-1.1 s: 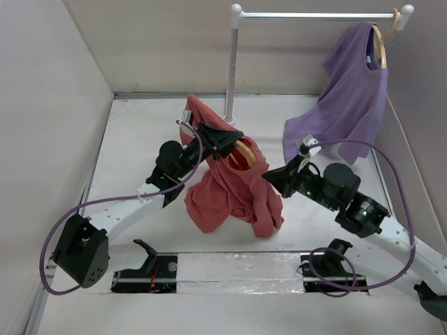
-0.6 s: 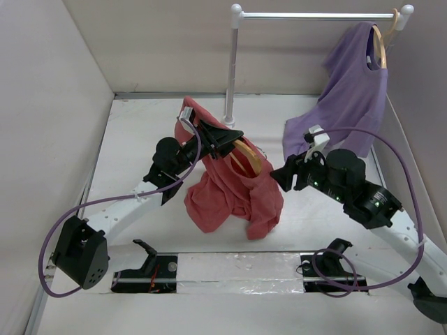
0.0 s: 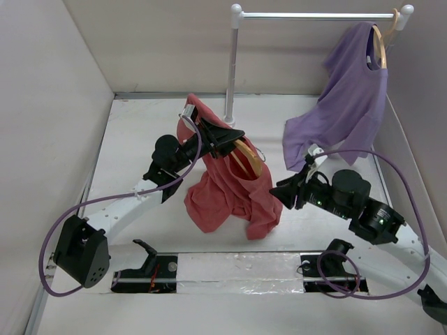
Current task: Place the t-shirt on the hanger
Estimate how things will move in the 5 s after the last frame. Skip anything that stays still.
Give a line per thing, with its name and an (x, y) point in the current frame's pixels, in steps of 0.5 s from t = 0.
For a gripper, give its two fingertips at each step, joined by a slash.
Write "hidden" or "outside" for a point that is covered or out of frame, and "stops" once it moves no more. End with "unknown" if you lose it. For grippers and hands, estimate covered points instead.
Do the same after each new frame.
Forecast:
red t-shirt: (229, 176) (229, 176) (230, 176) (231, 177) (246, 176) (274, 155) (304, 120) (309, 110) (308, 110) (310, 113) (313, 112)
wooden hanger with metal hook: (240, 154) (241, 154) (242, 152) (244, 151) (260, 133) (293, 96) (329, 55) (337, 47) (336, 50) stops
robot's left gripper: (244, 136)/(244, 132) (245, 135)/(244, 131) (245, 134)/(244, 129) (246, 132)/(245, 127) (233, 115)/(237, 108) (209, 133)/(214, 134) (189, 166)/(194, 167) (176, 169)/(184, 171) (181, 171)/(189, 173) (183, 169)/(193, 172) (179, 162)/(194, 166)
robot's right gripper: (269, 190)/(274, 184) (256, 185)/(264, 177) (252, 181)/(262, 173) (255, 180)/(258, 178) (271, 165)/(274, 163) (300, 121)/(303, 121) (328, 84)/(331, 84) (332, 71)/(335, 72) (331, 77)/(334, 77) (331, 71)/(355, 76) (348, 109)/(376, 108)

